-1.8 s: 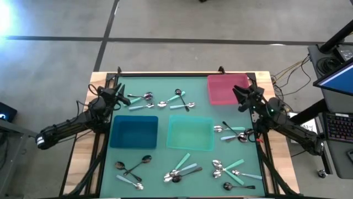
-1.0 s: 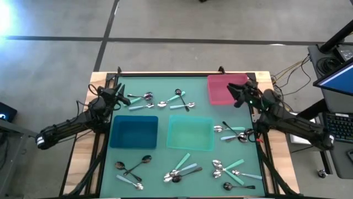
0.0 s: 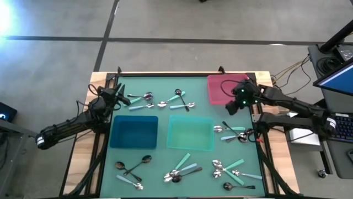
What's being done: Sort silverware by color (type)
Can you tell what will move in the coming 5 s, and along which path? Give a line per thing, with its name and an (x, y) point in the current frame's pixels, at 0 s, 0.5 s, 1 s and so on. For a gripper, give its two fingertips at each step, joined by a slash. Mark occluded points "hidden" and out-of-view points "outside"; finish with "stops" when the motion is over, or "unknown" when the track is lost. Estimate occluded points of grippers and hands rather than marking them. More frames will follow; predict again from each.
black metal spoon: (234, 132) (234, 132) (234, 132) (234, 132) (234, 132) (234, 129) (233, 119) (236, 105) (233, 95) hidden (222, 91)
black metal spoon: (240, 135) (240, 135) (240, 135) (240, 135) (240, 135) (239, 132) (236, 128) (238, 128) (240, 132) stops
blue-handled spoon: (233, 137) (233, 137) (233, 137) (233, 137) (233, 137) (232, 135) (228, 136) (227, 139) (227, 142) stops
robot's right gripper: (225, 108)/(228, 106) (223, 119)/(226, 116) (223, 124)/(226, 121) (224, 125)/(226, 122) (225, 126)/(227, 123) (226, 125)/(226, 124) (219, 114)/(220, 113) (225, 95)/(225, 94) (218, 79)/(219, 78) (220, 77)/(222, 75) (218, 102)/(219, 100)

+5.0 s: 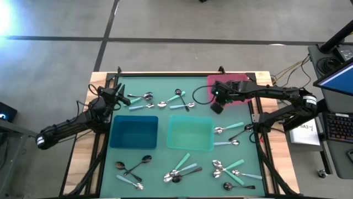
green-handled spoon: (229, 128) (229, 128) (229, 128) (229, 128) (229, 128) (229, 128) hidden hidden (211, 114) (202, 109) (193, 106)
light green plastic bin: (190, 133) (190, 133) (190, 133) (191, 133) (191, 133) (190, 133) (188, 133) (185, 133) (182, 133) stops
robot's left gripper: (122, 84)/(124, 85) (122, 84)/(124, 85) (122, 84)/(124, 85) (122, 84)/(124, 85) (122, 84)/(124, 85) (122, 84)/(124, 85) (122, 83)/(124, 84) (130, 85)/(132, 87) (140, 94)/(141, 95) (149, 100)/(150, 102) (172, 105)/(172, 108)
robot's right gripper: (218, 102)/(219, 100) (224, 122)/(225, 119) (223, 131)/(224, 127) (223, 132)/(223, 128) (222, 130)/(222, 127) (222, 129)/(222, 128) (219, 129)/(219, 129) (216, 127)/(216, 127) (205, 116)/(205, 116) (191, 106)/(191, 106) (185, 105)/(185, 105)

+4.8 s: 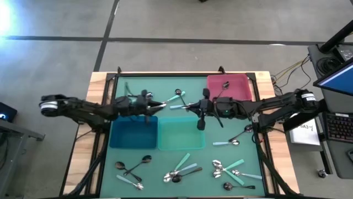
green-handled spoon: (195, 107) (191, 106) (188, 107) (185, 107) (185, 107) (183, 109) (171, 112) (160, 116) (145, 120) (137, 126) (137, 129)
robot's left gripper: (164, 104)/(164, 107) (180, 107)/(180, 110) (186, 108)/(186, 111) (186, 108)/(186, 111) (185, 107)/(186, 110) (189, 108)/(189, 110) (189, 110)/(189, 111) (177, 115)/(177, 116) (143, 120)/(144, 121) (133, 126)/(134, 127) (137, 125)/(138, 128)
robot's right gripper: (186, 107)/(186, 107) (183, 103)/(183, 103) (180, 105)/(180, 105) (179, 105)/(179, 105) (179, 105)/(179, 105) (179, 105)/(179, 105) (181, 106)/(181, 105) (199, 114)/(201, 109) (217, 134)/(218, 131) (222, 142)/(223, 138) (223, 143)/(223, 140)

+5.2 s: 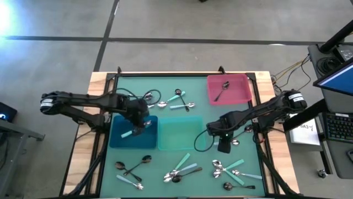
blue-handled spoon: (227, 143) hidden hidden hidden (191, 119) (190, 119) (190, 117) (190, 117) (189, 117) (184, 117) (177, 120)
robot's left gripper: (145, 123)/(145, 126) (155, 115)/(154, 119) (149, 120)/(148, 123) (166, 123)/(166, 127) (173, 119)/(172, 122) (183, 115)/(184, 118) (181, 118)/(181, 122) (182, 113)/(183, 120) (184, 113)/(184, 118) (183, 115)/(184, 117) (178, 120)/(178, 122)
robot's right gripper: (224, 145)/(224, 142) (224, 144)/(224, 141) (224, 142)/(224, 142) (212, 127)/(212, 127) (188, 121)/(188, 120) (183, 118)/(183, 118) (184, 116)/(184, 116) (184, 117)/(184, 116) (184, 117)/(184, 116) (187, 118)/(188, 114) (220, 125)/(221, 119)

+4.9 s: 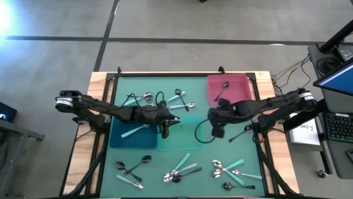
black metal spoon: (241, 133) (241, 133) (241, 133) (241, 133) (241, 133) (241, 133) (239, 133) (234, 132) (231, 131) stops
blue-handled spoon: (178, 119) (174, 123) (179, 130) (178, 134) stops
robot's left gripper: (179, 119)/(180, 121) (177, 120)/(178, 123) (184, 122)/(184, 128) stops
robot's right gripper: (213, 123)/(215, 117) (230, 133)/(231, 129) (234, 134)/(235, 129) (240, 134)/(241, 130) (235, 138)/(236, 134) (235, 139)/(236, 135) (229, 137)/(230, 134) (222, 136)/(223, 133) (225, 136)/(225, 133) (227, 136)/(227, 136) (218, 128)/(218, 128)

